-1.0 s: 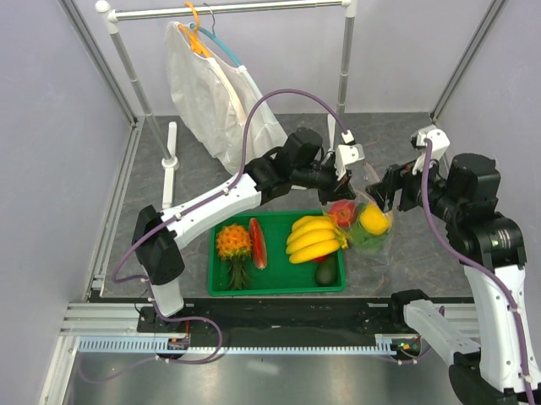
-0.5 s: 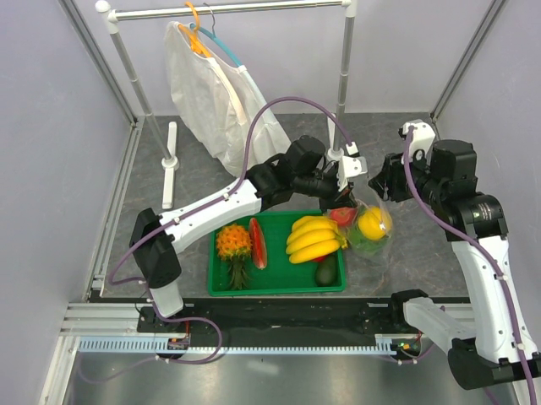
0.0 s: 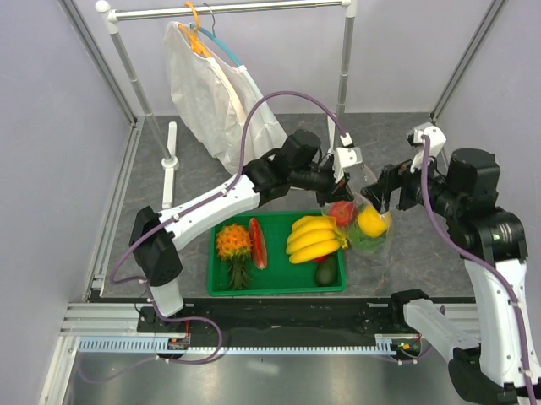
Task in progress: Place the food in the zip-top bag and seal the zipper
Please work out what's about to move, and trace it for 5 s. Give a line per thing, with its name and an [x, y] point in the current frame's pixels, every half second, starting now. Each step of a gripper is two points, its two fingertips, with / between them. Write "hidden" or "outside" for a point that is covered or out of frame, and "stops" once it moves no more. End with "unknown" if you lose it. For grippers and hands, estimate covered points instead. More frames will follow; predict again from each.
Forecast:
red apple: [342, 213] [343, 211] [342, 211] [342, 211] [343, 211] hidden hidden hidden [352, 216] stops
robot's left gripper: [353, 198]/[353, 198] [350, 193]/[350, 193] [351, 195]/[351, 195] [346, 191]/[347, 202] [368, 201]/[361, 222] [378, 215]/[370, 233] [381, 222]/[378, 228] [374, 217]/[374, 217] [360, 185]/[360, 185] [346, 159]/[346, 159] [344, 149]/[344, 149]
robot's right gripper: [364, 190]/[391, 177] [369, 225]/[388, 209] [375, 208]/[380, 204] [375, 207]/[375, 207] [372, 210]/[372, 210] [372, 218]/[372, 218] [372, 220]/[372, 220] [374, 223]/[374, 223] [377, 224]/[377, 224] [384, 224]/[384, 224] [388, 224]/[388, 224]

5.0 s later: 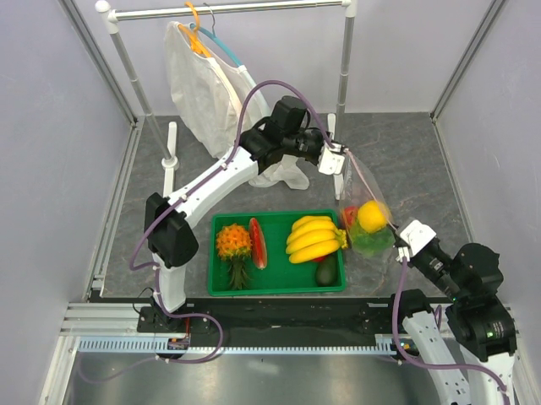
clear zip-top bag: [367, 209] [369, 212] [369, 215] [369, 217] [382, 211] [386, 187] [401, 152] [403, 167] [396, 213] [394, 223] [395, 223]
yellow fruit: [373, 216] [372, 219] [371, 223] [370, 225] [384, 218] [402, 188] [419, 150] [413, 168] [399, 223] [396, 235] [396, 235]
red apple: [353, 217] [353, 216] [354, 216] [354, 216] [351, 216] [361, 203] [377, 163] [382, 164] [376, 183] [374, 187] [374, 187]
green lettuce: [371, 236] [370, 238] [369, 239] [369, 240] [375, 233] [394, 209] [405, 168] [411, 166] [403, 190] [402, 195] [402, 195]
robot's left gripper: [344, 149]/[344, 149] [346, 153]/[346, 153] [351, 156]/[351, 156] [352, 158]/[352, 158] [354, 149]/[350, 168] [337, 143]/[337, 175] [322, 163]/[325, 194] [303, 170]/[308, 200] [293, 182]/[300, 209] [237, 176]/[252, 192] [182, 199]/[203, 203]
robot's right gripper: [388, 223]/[388, 223] [371, 216]/[399, 189] [368, 195]/[380, 184] [370, 207]/[380, 198] [389, 195]/[389, 195] [411, 159]/[411, 159] [427, 122]/[427, 122] [411, 166]/[411, 166] [397, 259]/[399, 231] [383, 223]/[402, 196] [375, 215]/[398, 207]

